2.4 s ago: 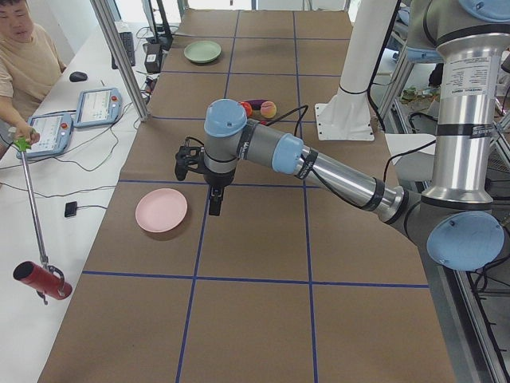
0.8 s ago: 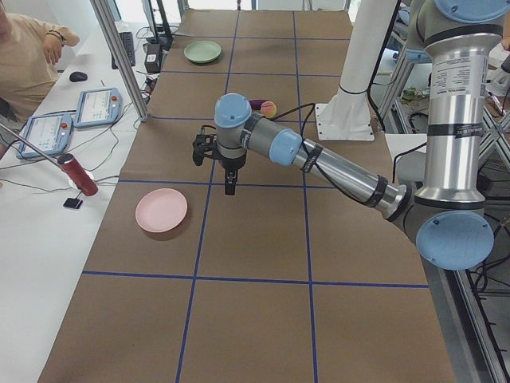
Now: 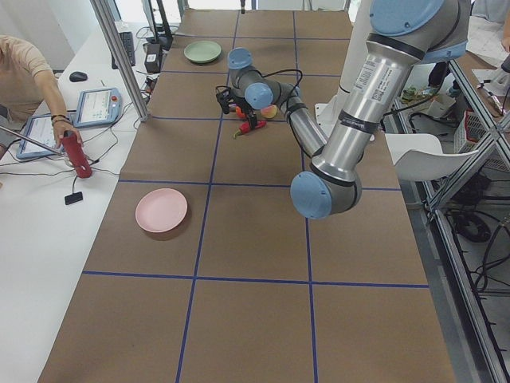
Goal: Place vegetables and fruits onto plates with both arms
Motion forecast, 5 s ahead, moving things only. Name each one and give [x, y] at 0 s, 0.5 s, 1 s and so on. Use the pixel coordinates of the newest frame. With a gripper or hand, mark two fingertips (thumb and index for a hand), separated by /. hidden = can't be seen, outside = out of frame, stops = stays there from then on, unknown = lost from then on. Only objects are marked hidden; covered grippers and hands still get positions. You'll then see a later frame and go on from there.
red chili pepper: [250, 128] [250, 128] [250, 128] [249, 125] [246, 118] [232, 114] [215, 122] [193, 172] [174, 194] [164, 204] [160, 207]
red bottle: [76, 154] [62, 113] [47, 73] [37, 49] [36, 67] [37, 71] [38, 75] stops
reacher stick with green handle: [28, 140] [47, 137] [66, 133] [80, 130] stops
hand on the left: outside outside outside [48, 75]/[52, 80] [40, 68]/[46, 72] [41, 70]/[47, 74] stops
hand on the right: [78, 134]/[81, 144] [60, 94]/[64, 104] [42, 53]/[46, 63] [29, 30]/[33, 39] [29, 48]/[32, 55] [27, 54]/[32, 61] [26, 57]/[32, 64] stops
robot's left gripper: [252, 129]/[244, 114] [249, 126]/[240, 115] [251, 129]/[242, 119] [249, 131]/[242, 123] [242, 122]/[239, 118] [226, 106]/[222, 101] [211, 127]/[208, 120] [187, 178]/[186, 171] [165, 202]/[164, 195] [153, 209]/[152, 202] [149, 211]/[147, 196]
robot's right gripper: [244, 16]/[243, 11] [248, 25]/[248, 21] [249, 31]/[249, 27] [249, 32]/[250, 28] [251, 35]/[251, 31] [250, 42]/[249, 37] [249, 64]/[250, 57] [259, 84]/[262, 78] [259, 93]/[263, 88] [253, 102]/[257, 96] [247, 106]/[252, 99]

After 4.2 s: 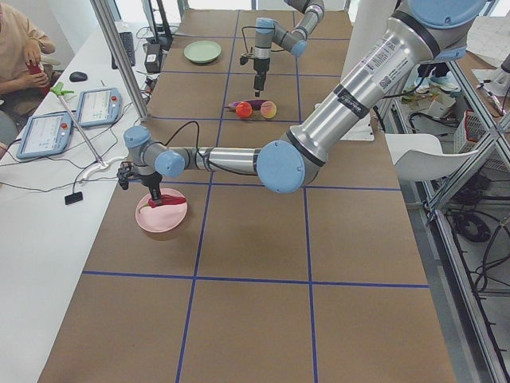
round red fruit: [244, 110] [244, 110] [244, 110] [244, 110] [241, 106] [230, 92] [218, 74] [206, 53] [200, 44] stops
red bottle: [38, 77] [38, 77] [38, 77] [37, 77] [33, 70] [19, 47] [10, 34] [5, 27] hidden hidden hidden
hand on the left: [42, 73]/[49, 77] [42, 73]/[49, 77] [42, 73]/[49, 77] [40, 72]/[46, 75] [33, 63]/[40, 67] [15, 37]/[23, 42] outside outside outside outside outside
hand on the right: [26, 56]/[30, 65] [26, 56]/[31, 65] [26, 56]/[31, 65] [31, 52]/[35, 60] [36, 49]/[37, 56] outside outside outside outside outside outside
robot's left gripper: [159, 205]/[158, 199] [150, 210]/[149, 202] [149, 211]/[146, 194] [149, 210]/[146, 193] [150, 201]/[146, 184] [173, 159]/[166, 145] [212, 122]/[203, 110] [236, 108]/[228, 97] [243, 105]/[236, 94] [246, 108]/[240, 96] [247, 110]/[242, 99]
robot's right gripper: [257, 98]/[261, 92] [250, 105]/[254, 98] [244, 107]/[249, 100] [240, 111]/[245, 104] [240, 112]/[244, 106] [229, 98]/[234, 94] [209, 69]/[214, 65] [198, 50]/[204, 45] [197, 44]/[202, 38] [198, 46]/[202, 39] [195, 42]/[200, 34]

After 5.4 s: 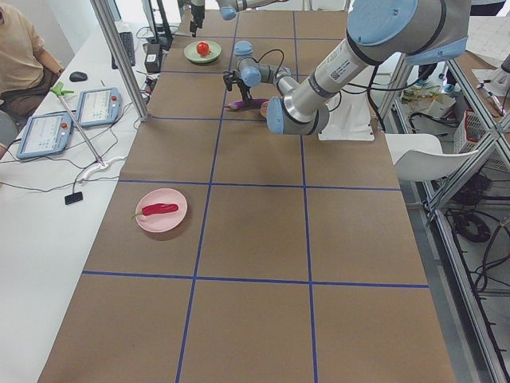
purple eggplant: [249, 105] [224, 107] [200, 109] [180, 119] [170, 147] [160, 176] [153, 198] stops
hand on the right: outside outside outside [43, 55]/[48, 63] [37, 54]/[41, 62] [31, 53]/[35, 61] [27, 52]/[29, 60] [28, 51]/[28, 58] stops
robot's left gripper: [246, 106]/[244, 102] [234, 97]/[232, 92] [204, 92]/[202, 86] [168, 126]/[167, 120] [139, 180]/[138, 174] [138, 196]/[137, 190] [145, 198]/[143, 186] [149, 199]/[146, 182] [152, 199]/[148, 182] stops
robot's right gripper: [195, 39]/[201, 31] [215, 48]/[220, 42] [233, 64]/[239, 59] [247, 83]/[254, 78] [258, 95]/[264, 89] [260, 106]/[265, 99] [260, 111]/[266, 104] [259, 109]/[264, 100] [261, 112]/[266, 103] [262, 114]/[267, 105] [265, 115]/[268, 108]

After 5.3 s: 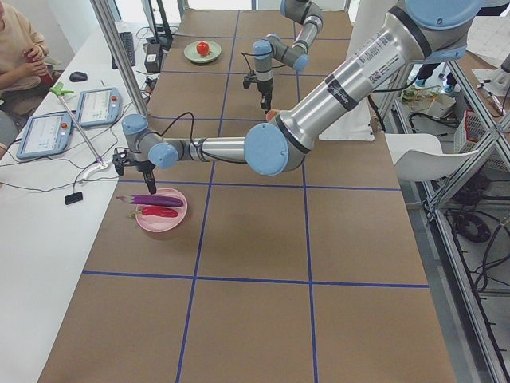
yellow-pink peach: [273, 117] [271, 119] [269, 114] [267, 105] [268, 107] [268, 109] [269, 111] [270, 111] [270, 111] [266, 108] [240, 89]
red bottle: [38, 69] [38, 66] [37, 65] [37, 65] [42, 65] [47, 64] [51, 63] [77, 45] [106, 25] [130, 7] [133, 5]
hand on the left: [40, 61]/[46, 65] [39, 61]/[46, 64] [39, 61]/[45, 64] [39, 61]/[45, 64] [44, 59]/[51, 62] [50, 58]/[57, 61] [56, 56]/[62, 59] [62, 56]/[68, 60] [68, 56]/[75, 61] [73, 57]/[80, 62] [73, 57]/[80, 62]
hand on the right: [29, 50]/[26, 56] [28, 47]/[23, 54] [27, 46]/[22, 53] [27, 46]/[22, 53] [36, 47]/[34, 53] [45, 48]/[46, 54] [55, 49]/[58, 54] [78, 34]/[83, 37] [102, 17]/[109, 18] [123, 3]/[131, 1] [124, 2]/[132, 0]
robot's left gripper: [153, 193]/[149, 177] [156, 193]/[151, 176] [159, 191]/[154, 175] [161, 190]/[156, 174] [164, 190]/[159, 174] [167, 189]/[161, 173] [167, 189]/[162, 173] [168, 188]/[162, 173] [168, 187]/[162, 172] [168, 185]/[162, 169] [168, 179]/[162, 163]
robot's right gripper: [267, 115]/[269, 110] [266, 112]/[266, 111] [258, 112]/[263, 104] [259, 113]/[265, 104] [255, 109]/[261, 101] [257, 110]/[262, 101] [260, 111]/[265, 102] [265, 113]/[269, 104] [269, 116]/[273, 106] [270, 115]/[273, 106] [246, 97]/[249, 90]

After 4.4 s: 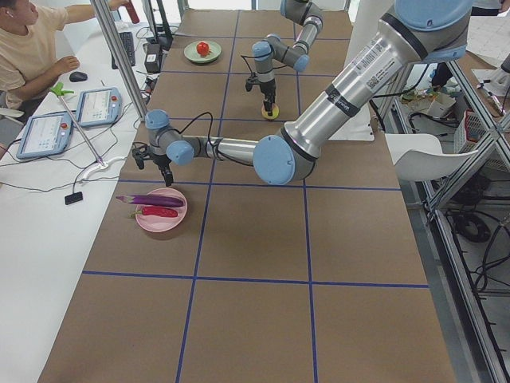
yellow-pink peach: [270, 112] [244, 92] [223, 75] [212, 61] [204, 50] stops
red bottle: [130, 8] [132, 5] [139, 4] [154, 7] [166, 10] hidden hidden hidden hidden hidden hidden
hand on the right: [123, 3]/[131, 2] [124, 2]/[132, 1] [128, 2]/[137, 0] [139, 5]/[148, 2] [147, 6]/[157, 3] [147, 5]/[156, 2] [146, 5]/[154, 2] [145, 5]/[152, 2] [144, 6]/[151, 2] [141, 6]/[149, 3] [139, 6]/[146, 3]
robot's left gripper: [168, 185]/[162, 170] [168, 180]/[162, 164] [173, 175]/[167, 159] [177, 172]/[171, 157] [178, 172]/[172, 157] [178, 171]/[172, 156] [179, 169]/[173, 153] [186, 181]/[184, 163] [193, 204]/[197, 183] [205, 206]/[209, 184] [211, 232]/[218, 208]
robot's right gripper: [271, 116]/[273, 107] [252, 102]/[256, 94] [219, 76]/[221, 69] [205, 57]/[208, 49] [204, 56]/[207, 48] [206, 57]/[208, 46] [204, 55]/[206, 46] [209, 45]/[211, 37] [229, 32]/[231, 25] [240, 28]/[241, 21] [246, 22]/[247, 14]

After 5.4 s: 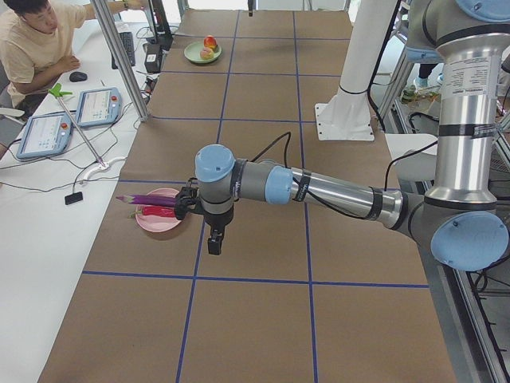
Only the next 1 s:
hand on the left: [74, 57]/[80, 62] [68, 59]/[74, 64] [61, 61]/[68, 65]
robot's left gripper: [218, 252]/[224, 225] [231, 263]/[236, 235] [230, 262]/[235, 234]

